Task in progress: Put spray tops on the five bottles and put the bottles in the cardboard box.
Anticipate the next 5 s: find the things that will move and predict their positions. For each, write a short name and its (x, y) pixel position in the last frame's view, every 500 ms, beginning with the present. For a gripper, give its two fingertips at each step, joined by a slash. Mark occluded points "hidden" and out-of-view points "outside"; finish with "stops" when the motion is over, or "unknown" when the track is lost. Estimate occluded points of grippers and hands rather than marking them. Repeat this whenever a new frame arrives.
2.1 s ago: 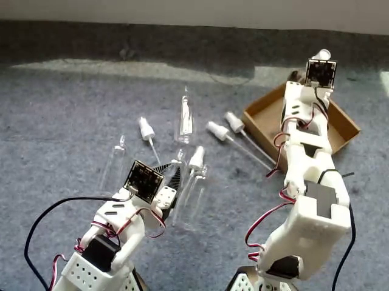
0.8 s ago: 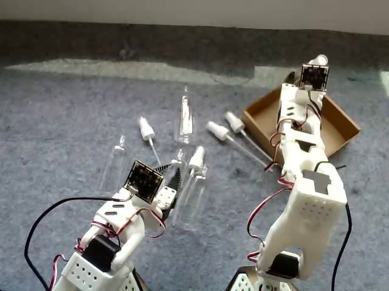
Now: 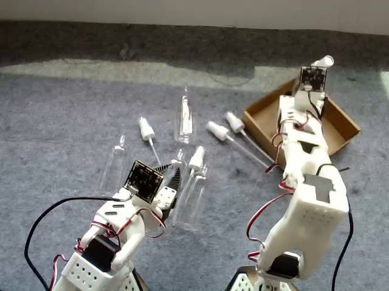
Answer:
left gripper: (172, 163)/(179, 167) (172, 163)/(179, 167) (172, 163)/(179, 167) (172, 163)/(179, 167) (172, 163)/(179, 167) (172, 163)/(179, 167) (168, 162)/(176, 165) (164, 160)/(172, 163) (156, 159)/(164, 161) (127, 161)/(136, 162) (105, 177)/(114, 177)
right gripper: (290, 91)/(326, 97) (296, 90)/(333, 95) (285, 118)/(314, 121) (274, 147)/(296, 147) (275, 169)/(287, 169) (269, 163)/(277, 163) (258, 163)/(265, 162) (246, 163)/(252, 162) (240, 166)/(246, 165) (240, 158)/(246, 158) (240, 158)/(246, 158)

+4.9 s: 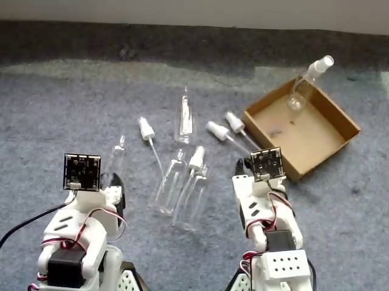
left gripper: (105, 173)/(114, 173) (105, 192)/(114, 192) (107, 204)/(115, 204) (107, 208)/(115, 208) stops
right gripper: (240, 158)/(246, 158) (240, 158)/(246, 158) (240, 158)/(246, 158) (240, 158)/(246, 158) (240, 158)/(246, 158) (240, 158)/(246, 158) (240, 158)/(246, 158) (240, 158)/(246, 158) (240, 158)/(246, 158) (241, 173)/(247, 172) (253, 163)/(259, 163)

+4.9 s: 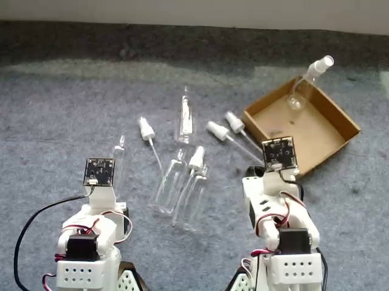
clear plastic bottle: (193, 199) (193, 199) (193, 199) (193, 199) (193, 199) (193, 199) (193, 199) (193, 200) (194, 201) (194, 202) (208, 205)
right gripper: (251, 166)/(257, 166) (262, 150)/(269, 150) (261, 120)/(269, 119) (258, 122)/(266, 121) (247, 140)/(254, 138) (237, 157)/(244, 154) (226, 172)/(235, 169) (197, 190)/(206, 186) (193, 199)/(201, 195) (188, 207)/(196, 203) (197, 207)/(205, 203)

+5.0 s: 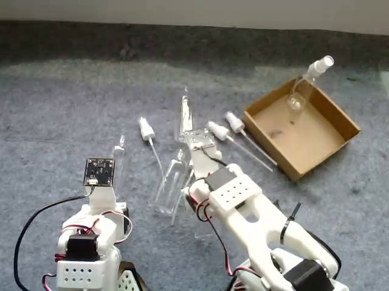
clear plastic bottle: (208, 205) (227, 197) (229, 193) (231, 189) (233, 186) stops
right gripper: (197, 207)/(205, 203) (218, 202)/(227, 199) (220, 199)/(229, 196) (221, 196)/(232, 193) (223, 194)/(234, 190) (223, 194)/(234, 190) (223, 194)/(234, 190) (223, 194)/(234, 190) (223, 194)/(234, 190) (224, 194)/(235, 190) (225, 194)/(238, 190)

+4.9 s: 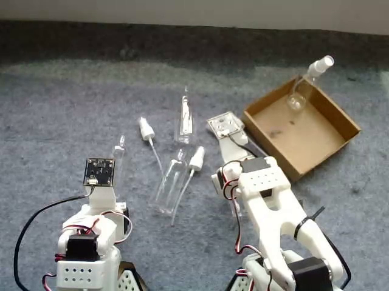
right gripper: (224, 194)/(236, 190) (229, 194)/(245, 189) (230, 199)/(258, 190) (226, 196)/(255, 187) (218, 190)/(247, 181) (217, 190)/(244, 182) (216, 191)/(241, 184) (219, 189)/(242, 182) (221, 188)/(244, 180) (222, 192)/(246, 184) (227, 188)/(250, 181)

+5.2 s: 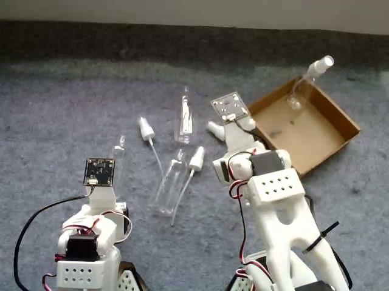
clear plastic bottle: hidden hidden (244, 190) (243, 191) (243, 191) (243, 191) (242, 191) (241, 189) (239, 185) (239, 182) (240, 174)
right gripper: (229, 187)/(253, 180) (231, 187)/(256, 180) (228, 176)/(253, 171) (228, 178)/(252, 172) (227, 179)/(252, 173) (227, 179)/(252, 173) (227, 179)/(252, 173) (226, 176)/(250, 170) (224, 172)/(249, 167) (223, 168)/(248, 163) (225, 160)/(252, 157)

